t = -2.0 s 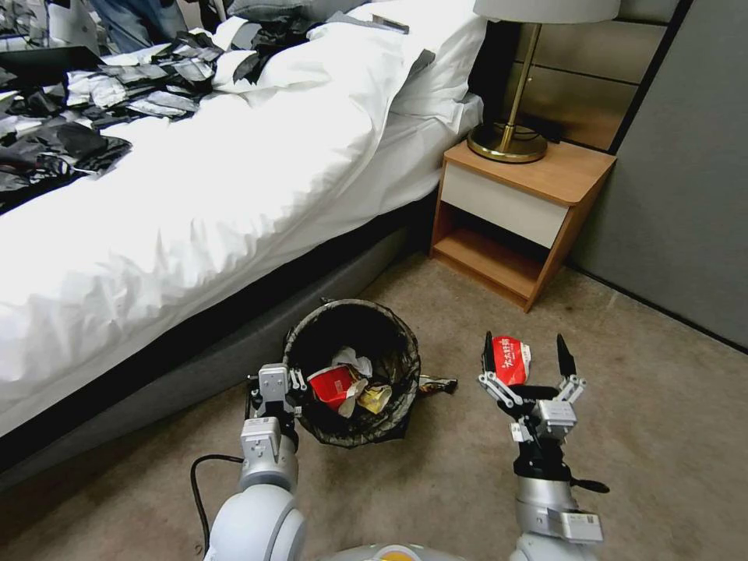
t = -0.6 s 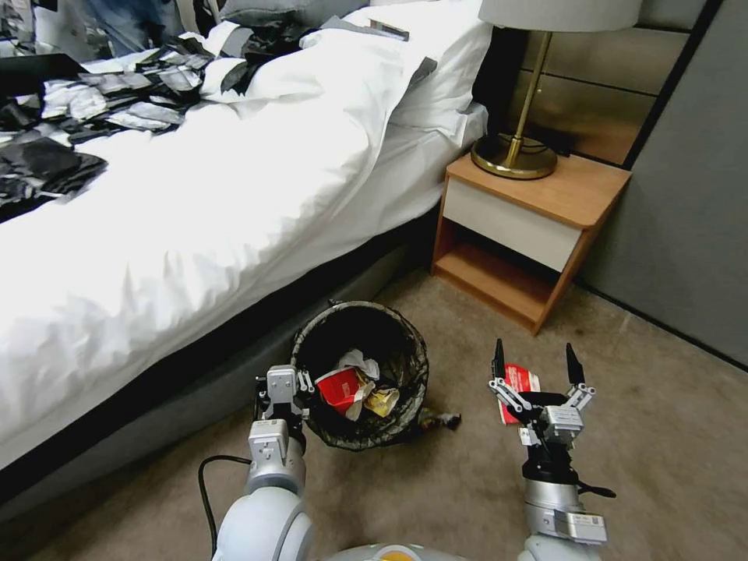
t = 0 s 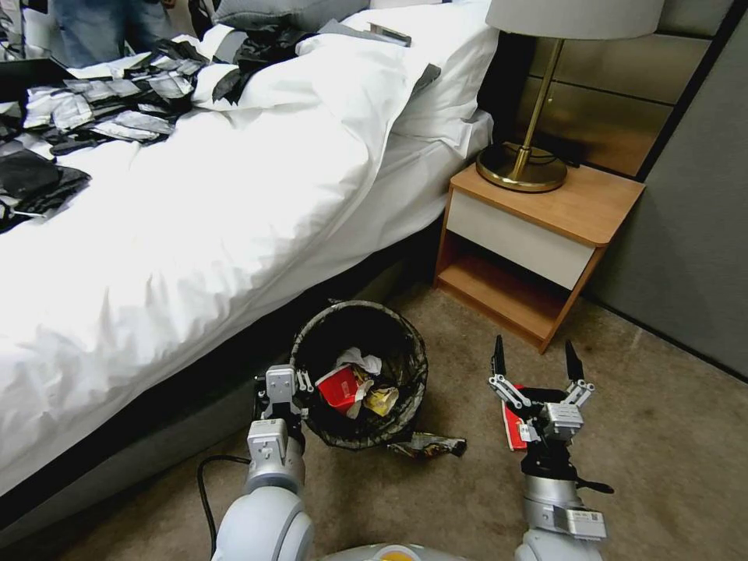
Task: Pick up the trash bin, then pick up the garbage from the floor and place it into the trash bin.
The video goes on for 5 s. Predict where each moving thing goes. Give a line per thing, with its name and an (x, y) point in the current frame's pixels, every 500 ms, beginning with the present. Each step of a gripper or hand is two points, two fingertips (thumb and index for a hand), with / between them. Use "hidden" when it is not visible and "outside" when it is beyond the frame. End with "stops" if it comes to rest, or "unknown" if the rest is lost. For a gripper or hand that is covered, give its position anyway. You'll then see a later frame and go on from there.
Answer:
crushed red paper cup: (525, 418) (525, 418) (525, 418) (525, 418) (527, 417) (527, 416) (527, 418) (532, 402) (503, 323) (417, 336) (390, 351)
robot's left gripper: (295, 351)/(295, 351) (295, 351)/(296, 351) (297, 351)/(297, 351) (299, 354)/(299, 353) (299, 354)/(299, 354) (298, 353)/(298, 353) (298, 353)/(298, 353) (299, 354)/(299, 354) (303, 356)/(303, 356) (303, 356)/(303, 356) (310, 358)/(310, 358)
robot's right gripper: (566, 343)/(500, 339) (576, 340)/(510, 335) (574, 374)/(520, 366) (557, 421)/(511, 415) (557, 421)/(514, 415) (542, 417)/(520, 414) (531, 416)/(530, 416) (532, 410)/(532, 410) (526, 325)/(526, 325) (421, 329)/(420, 329) (394, 350)/(393, 351)

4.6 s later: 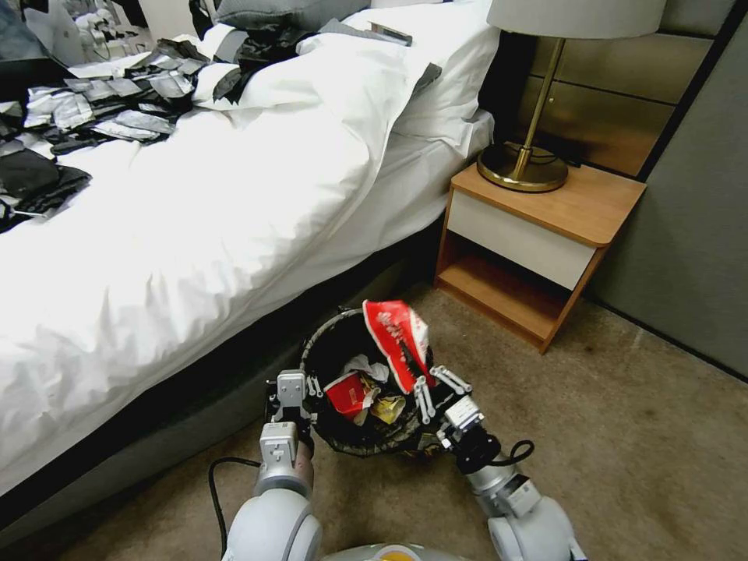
trash bin with black liner: (367, 382) (371, 383) (374, 384) (375, 384) (372, 383) (366, 381) (361, 380) stops
crushed red paper cup: (397, 344) (388, 353) (378, 362) (372, 368) (370, 368) (364, 366) (359, 365) stops
robot's left gripper: (304, 356)/(305, 356) (311, 359)/(311, 359) (313, 359)/(313, 359) (313, 357)/(313, 357) (310, 358)/(310, 358) (299, 358)/(299, 358) (296, 356)/(296, 356) stops
robot's right gripper: (406, 342)/(405, 343) (393, 351)/(392, 352) (392, 354)/(375, 366) (403, 353)/(362, 381) (417, 327)/(364, 362) (536, 308)/(466, 317) (559, 354)/(493, 356) (557, 339)/(491, 343) (523, 309)/(469, 324) (455, 371)/(426, 405) (438, 421)/(419, 463)

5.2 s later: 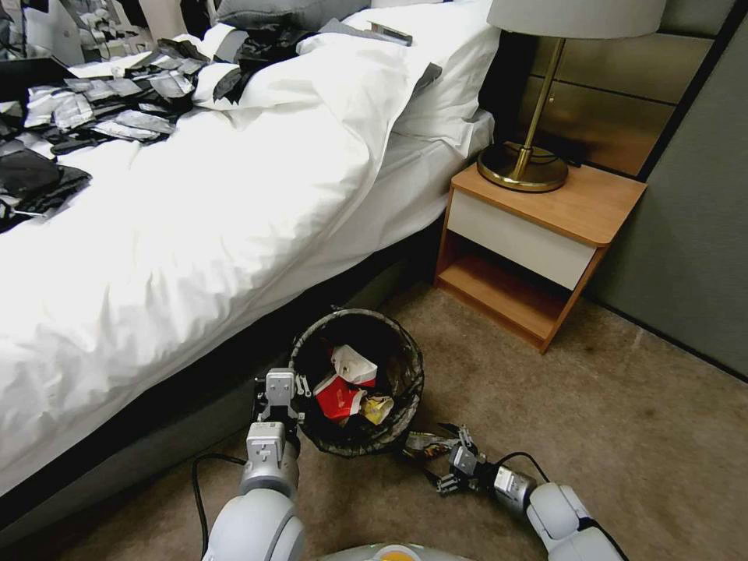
trash bin with black liner: (356, 382) (357, 384) (357, 386) (358, 387) (358, 387) (360, 388) (362, 391) stops
crushed red paper cup: (354, 366) (355, 367) (355, 369) (355, 370) (355, 370) (357, 373) (360, 376) stops
gold and silver foil wrapper: (428, 445) (428, 442) (429, 439) (429, 435) (435, 411) (470, 333) (434, 291) (368, 315) (339, 354) (342, 383) (349, 394)
robot's left gripper: (294, 354)/(294, 354) (296, 357)/(296, 357) (296, 359)/(296, 359) (296, 359)/(296, 359) (297, 358)/(297, 358) (298, 359)/(299, 359) (300, 362)/(301, 362) stops
robot's right gripper: (439, 425)/(421, 466) (443, 429)/(424, 469) (441, 431)/(429, 455) (437, 440)/(435, 442) (438, 432)/(437, 432) (465, 366)/(465, 366) (460, 295)/(460, 296) (358, 359)/(358, 360) (363, 372)/(358, 376) (378, 368)/(350, 396) (387, 360)/(346, 401)

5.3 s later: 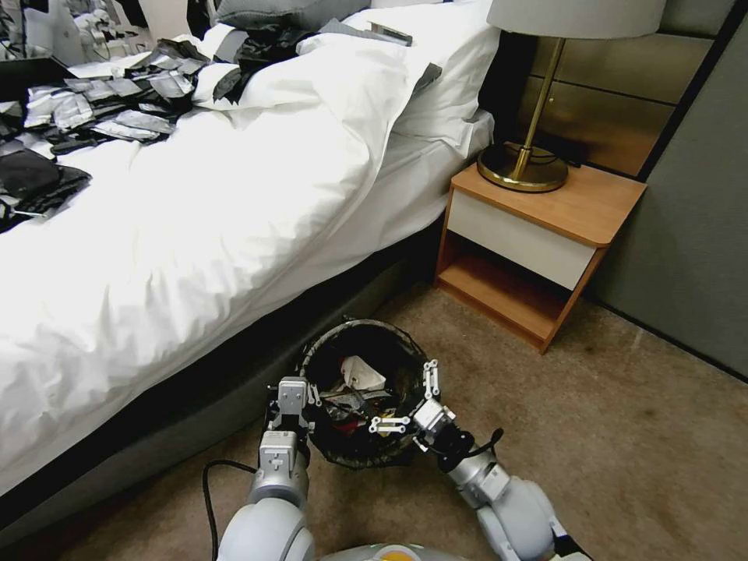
human hand on the left: outside outside outside outside outside outside outside (208, 68)/(217, 76) (319, 61)/(326, 69) (420, 70)/(427, 80) (535, 77)/(540, 89)
human hand on the right: outside outside outside outside outside outside outside (283, 74)/(296, 75) (392, 75)/(405, 81) (507, 88)/(521, 95) (611, 97)/(628, 106)
robot's right gripper: (394, 348)/(351, 391) (462, 294)/(402, 327) (551, 348)/(487, 354) (552, 341)/(490, 345) (562, 336)/(499, 337) (564, 332)/(500, 332) (558, 332)/(494, 334) (550, 335)/(487, 339) stops

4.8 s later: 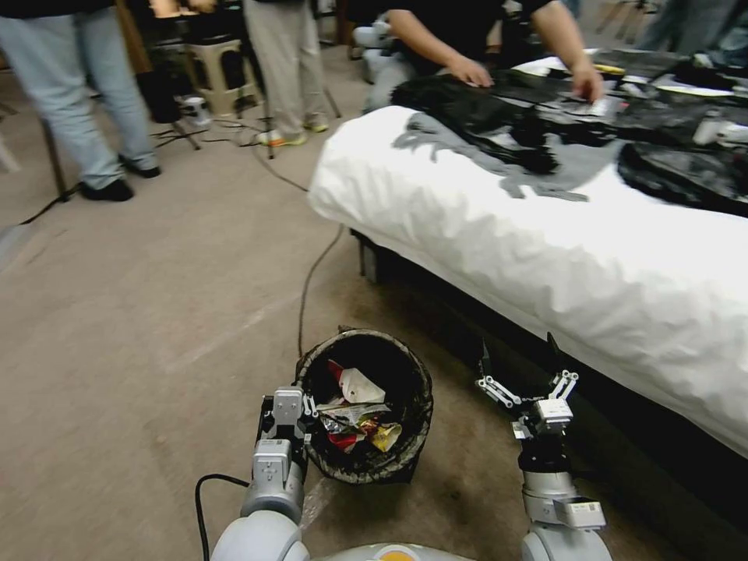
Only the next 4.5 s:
trash bin with black liner: (363, 406) (363, 403) (362, 401) (360, 399) (358, 399) (352, 404) (339, 409) (343, 401) (359, 393) (363, 389)
crushed red paper cup: (356, 385) (356, 382) (356, 379) (356, 378) (354, 378) (347, 386) (336, 397) (353, 396) (373, 394) (358, 389)
gold and silver foil wrapper: (354, 413) (353, 410) (353, 408) (351, 406) (349, 405) (343, 412) (329, 414) (336, 397) (360, 384) (373, 375)
human hand on the left: (484, 71)/(491, 83) (611, 84)/(614, 98) (687, 92)/(688, 108) outside outside outside outside outside outside outside
human hand on the right: (576, 95)/(593, 102) (663, 101)/(682, 113) (715, 105)/(735, 119) outside outside outside outside outside outside outside
robot's left gripper: (302, 374)/(302, 374) (301, 372)/(301, 372) (300, 370)/(301, 370) (298, 369)/(299, 369) (299, 367)/(299, 367) (291, 376)/(291, 376) (278, 391)/(279, 391) (282, 388)/(285, 388) (280, 374)/(310, 368) (271, 368)/(319, 358)
robot's right gripper: (547, 335)/(485, 340) (548, 335)/(485, 340) (546, 334)/(484, 339) (544, 335)/(482, 340) (544, 335)/(481, 341) (544, 336)/(482, 342) (538, 337)/(476, 344) (533, 337)/(472, 345) (520, 342)/(459, 353) (511, 346)/(451, 359)

